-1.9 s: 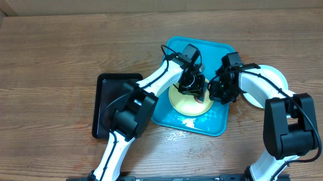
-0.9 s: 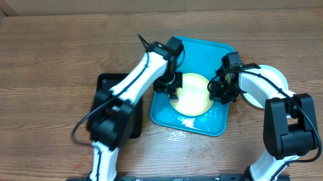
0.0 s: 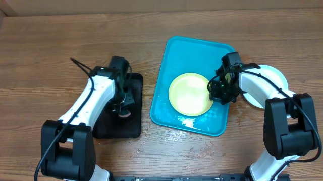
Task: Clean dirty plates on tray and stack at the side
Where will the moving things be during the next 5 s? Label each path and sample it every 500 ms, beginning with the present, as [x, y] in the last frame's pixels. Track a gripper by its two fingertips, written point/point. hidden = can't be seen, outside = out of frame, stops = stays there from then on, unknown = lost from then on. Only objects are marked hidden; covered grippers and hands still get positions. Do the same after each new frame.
yellow plate: [191, 95] [169, 91] [148, 87] [129, 85] [121, 89] [122, 89] [123, 89] [124, 90] [128, 88] [147, 85] [200, 85]
robot's left gripper: [121, 109]/[123, 108] [114, 95]/[127, 90] [91, 89]/[120, 79] [73, 105]/[105, 92] [70, 107]/[102, 94] stops
robot's right gripper: [212, 99]/[212, 100] [220, 91]/[220, 91] [198, 82]/[198, 82] [158, 81]/[158, 81] [149, 85]/[149, 85] [151, 84]/[151, 84] [151, 84]/[151, 84] [151, 85]/[151, 85] [153, 84]/[153, 84] [174, 78]/[174, 78] [265, 71]/[265, 71]

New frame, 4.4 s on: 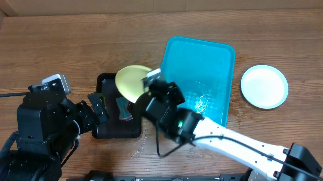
yellow plate: [136, 84] [189, 85] [243, 86] [264, 86] stops
robot's right gripper: [167, 81]/[167, 81] [246, 64]/[246, 64] [284, 95]/[284, 95] [276, 71]/[286, 83] [240, 73]/[256, 75] [234, 76]/[257, 80] [234, 82]/[260, 77] [229, 94]/[259, 81] [218, 114]/[243, 101] [213, 115]/[237, 100] [213, 115]/[237, 100]

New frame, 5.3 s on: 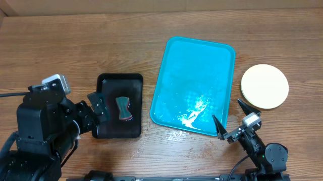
robot's left gripper: [70, 110]/[102, 96] [63, 92]/[92, 80] [86, 112]/[113, 110] [92, 111]/[117, 110] stops

